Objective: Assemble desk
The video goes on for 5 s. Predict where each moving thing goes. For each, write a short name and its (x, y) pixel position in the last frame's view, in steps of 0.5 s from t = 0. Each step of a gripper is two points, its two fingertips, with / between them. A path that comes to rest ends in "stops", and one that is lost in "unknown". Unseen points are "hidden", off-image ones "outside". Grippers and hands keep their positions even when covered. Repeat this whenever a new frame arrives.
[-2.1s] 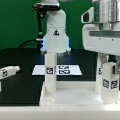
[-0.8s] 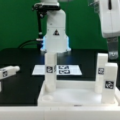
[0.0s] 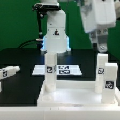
gripper: (97, 50)/(103, 51) (84, 49)/(97, 48) (45, 51)/(63, 50) (43, 52)/(62, 50) (18, 55)/(34, 55) (13, 57)/(28, 57) (7, 59)/(19, 60) outside/(8, 67) outside/(7, 68) outside/(5, 74) outside/(4, 74)

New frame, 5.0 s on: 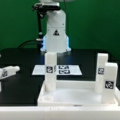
white desk leg: (4, 73) (9, 67) (11, 61) (11, 57) (22, 56) (42, 58) (53, 63) (52, 70) (51, 74) (47, 74) (48, 76)
gripper: outside/(4, 74) (2, 68)/(6, 69) (5, 59)/(10, 59) (10, 51)/(17, 50) (10, 52)/(19, 51) (47, 52)/(57, 51) (49, 58)/(59, 58) (50, 60)/(61, 61) (50, 67)/(60, 68) (44, 67)/(54, 68) (45, 69)/(55, 70)

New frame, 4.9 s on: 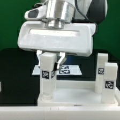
white desk leg: (48, 75) (49, 79) (49, 80) (48, 80) (47, 80) (47, 80) (48, 81) (49, 82) (50, 83) stops
white desk leg: (110, 84) (110, 83) (109, 83) (109, 83) (109, 83) (109, 83) (109, 82) (109, 81) (109, 80) stops
gripper: (44, 68)/(54, 69) (46, 72)/(56, 74) (46, 73)/(56, 75) (39, 65)/(62, 68) (35, 64)/(58, 67) (42, 65)/(51, 67) (44, 66)/(48, 68) (51, 67)/(48, 69) (50, 66)/(59, 69) (43, 66)/(65, 68) (47, 67)/(62, 68)

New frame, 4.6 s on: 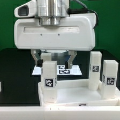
white desk leg: (50, 83) (50, 83) (50, 83) (48, 83) (48, 84) (48, 84) (48, 84) (49, 84) stops
white desk leg: (109, 80) (109, 80) (110, 81) (111, 84) (111, 84) (111, 84) (111, 84) (112, 84) stops
white desk top with attached legs: (77, 93) (77, 93) (78, 93) (79, 95) (79, 95) (79, 95) (79, 95) stops
gripper: (42, 67)/(66, 68) (47, 67)/(61, 68) (51, 67)/(57, 69) (53, 67)/(53, 70) (48, 68)/(62, 72) (43, 69)/(64, 71) (39, 70)/(60, 70) (45, 69)/(54, 71) (49, 69)/(50, 71) (48, 68)/(53, 73) (41, 70)/(60, 72)

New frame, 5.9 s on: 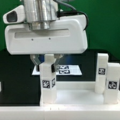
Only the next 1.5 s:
gripper: (43, 71)/(53, 71) (48, 70)/(51, 72) (51, 70)/(49, 73) (52, 70)/(47, 73)

